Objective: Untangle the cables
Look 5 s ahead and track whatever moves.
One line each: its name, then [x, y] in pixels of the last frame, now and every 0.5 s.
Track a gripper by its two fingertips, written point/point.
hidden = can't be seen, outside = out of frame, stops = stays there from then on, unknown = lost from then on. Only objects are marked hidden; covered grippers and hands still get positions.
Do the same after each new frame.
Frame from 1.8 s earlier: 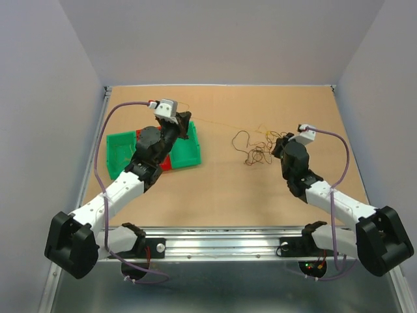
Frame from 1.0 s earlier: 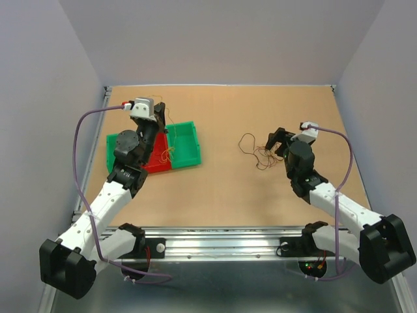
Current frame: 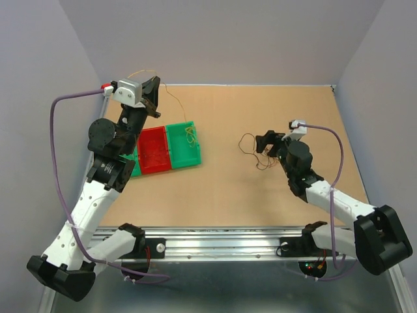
yellow cable: [184, 121] [149, 136] [134, 147] [125, 156] [127, 152] [124, 141] [126, 146] [128, 149] [124, 151] [125, 153] [126, 155]
robot's left gripper: [158, 77]/[158, 77] [136, 88]/[136, 88] [107, 99]/[107, 99] [105, 109]/[105, 109] [96, 95]/[96, 95] [95, 84]/[95, 84] [105, 119]/[105, 119] [109, 142]/[109, 142] [96, 146]/[96, 146] [113, 153]/[113, 153] [127, 155]/[127, 155]

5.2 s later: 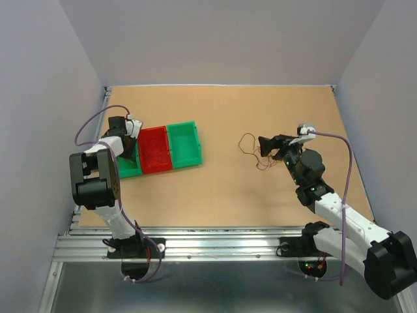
robot's left gripper: [126, 156]/[126, 156] [115, 143]/[122, 144] [115, 139]/[128, 142] [121, 135]/[132, 139] [126, 135]/[126, 135] [125, 142]/[125, 142] [110, 131]/[124, 135] [115, 140]/[128, 144] [119, 142]/[124, 143] [121, 143]/[121, 143] [122, 154]/[122, 154]

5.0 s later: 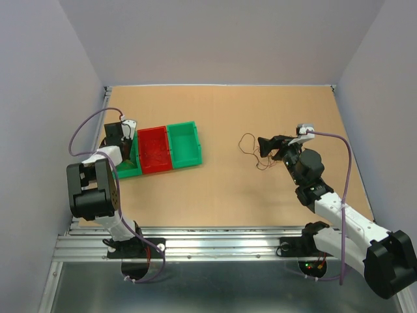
orange cable: [272, 155] [272, 155] [272, 155] [272, 155] [272, 155] [273, 154] [274, 153] [274, 153] [274, 153] [274, 149] [256, 130]
thin red cable: [270, 157] [270, 157] [270, 157] [270, 157] [270, 157] [270, 157] [270, 157] [270, 157] [270, 157] [270, 155] [261, 152]
robot's left gripper: [122, 154]/[122, 154] [108, 137]/[119, 139] [120, 132]/[131, 135] [126, 144]/[127, 145] [126, 150]/[126, 150] [114, 135]/[125, 137] [144, 117]/[161, 125] [188, 111]/[204, 121] [194, 123]/[208, 134] [198, 126]/[212, 138] [201, 113]/[218, 130]
robot's right gripper: [259, 137]/[278, 135] [259, 137]/[278, 135] [260, 136]/[278, 135] [260, 136]/[278, 135] [260, 137]/[278, 135] [259, 141]/[278, 140] [275, 142]/[292, 148] [281, 135]/[292, 139] [274, 130]/[286, 135] [278, 120]/[278, 120] [255, 109]/[255, 109]

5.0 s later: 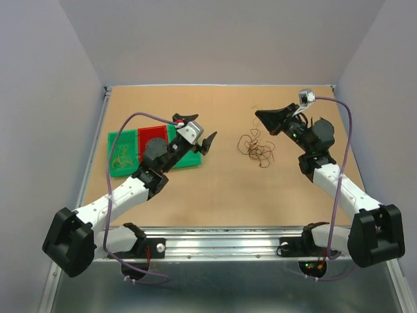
orange cable: [257, 131] [250, 122] [246, 124] [244, 127] [241, 133] [239, 124] [232, 128] [224, 124] [216, 118] [212, 116] [210, 117]
dark brown cable: [256, 149] [250, 153] [244, 161] [242, 161] [240, 160] [232, 160] [230, 160] [230, 157] [230, 152] [262, 143] [268, 143]
thin red cable: [262, 152] [251, 154] [247, 160] [245, 161] [241, 161] [234, 161] [231, 160] [233, 155] [235, 149] [264, 143] [273, 143]
robot's left gripper: [199, 115]/[217, 131] [216, 124]/[229, 141] [232, 126]/[241, 141] [244, 138]/[244, 138] [232, 130]/[232, 130] [220, 122]/[220, 122] [212, 119]/[212, 119] [209, 117]/[209, 117] [198, 111]/[198, 111] [192, 106]/[192, 106] [190, 108]/[190, 108]
robot's right gripper: [256, 111]/[256, 111] [252, 100]/[252, 100] [247, 106]/[247, 106] [245, 112]/[245, 112] [249, 117]/[249, 117] [232, 139]/[241, 130] [230, 148]/[240, 138] [222, 164]/[230, 154] [233, 152]/[233, 152] [269, 140]/[269, 140] [256, 141]/[269, 141]

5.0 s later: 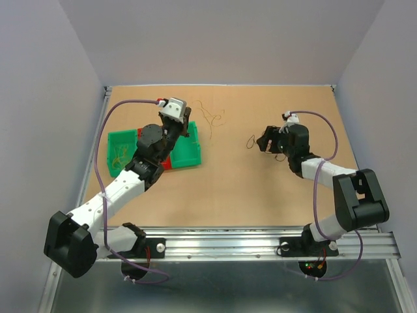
orange cable: [210, 117] [194, 129] [186, 134] [187, 140] [190, 141] [193, 143] [195, 145] [191, 144] stops
thin red cable: [273, 143] [273, 143] [273, 143] [273, 143] [273, 143] [273, 143] [273, 143] [273, 143] [273, 143] [271, 143] [264, 143]
robot's left gripper: [190, 108]/[190, 108] [176, 116]/[176, 116] [164, 119]/[164, 119] [169, 129]/[169, 129] [175, 122]/[175, 122] [187, 136]/[187, 136] [191, 145]/[192, 146] [180, 130]/[188, 134] [181, 130]/[193, 137] [177, 124]/[194, 135] [178, 124]/[195, 135]
robot's right gripper: [256, 141]/[269, 141] [251, 140]/[264, 137] [249, 142]/[261, 139] [249, 142]/[261, 139] [248, 143]/[260, 140] [248, 142]/[260, 139] [248, 142]/[260, 139] [248, 142]/[260, 139] [252, 141]/[265, 140] [264, 142]/[276, 145] [258, 143]/[258, 143]

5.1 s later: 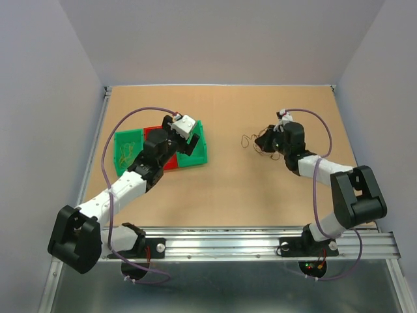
dark brown cable: [261, 142] [227, 148] [240, 151] [238, 155] [236, 157] [233, 161] [229, 159] [227, 157] stops
thin red cable: [263, 143] [229, 147] [245, 154] [241, 157] [239, 159] [235, 165] [232, 166] [231, 165] stops
robot's left gripper: [180, 124]/[197, 136] [204, 124]/[218, 138] [210, 127]/[223, 145] [222, 134]/[233, 149] [232, 142]/[232, 142] [228, 139]/[228, 139] [228, 138]/[228, 138] [207, 123]/[207, 123] [197, 119]/[197, 119] [198, 119]/[198, 119] [191, 116]/[191, 116]
robot's right gripper: [253, 141]/[253, 141] [242, 142]/[242, 142] [243, 144]/[243, 144] [242, 145]/[242, 145] [241, 146]/[241, 146] [240, 149]/[252, 142] [229, 161]/[234, 155] [232, 152]/[232, 152] [242, 147]/[247, 145] [233, 156]/[242, 149] [228, 164]/[233, 158]

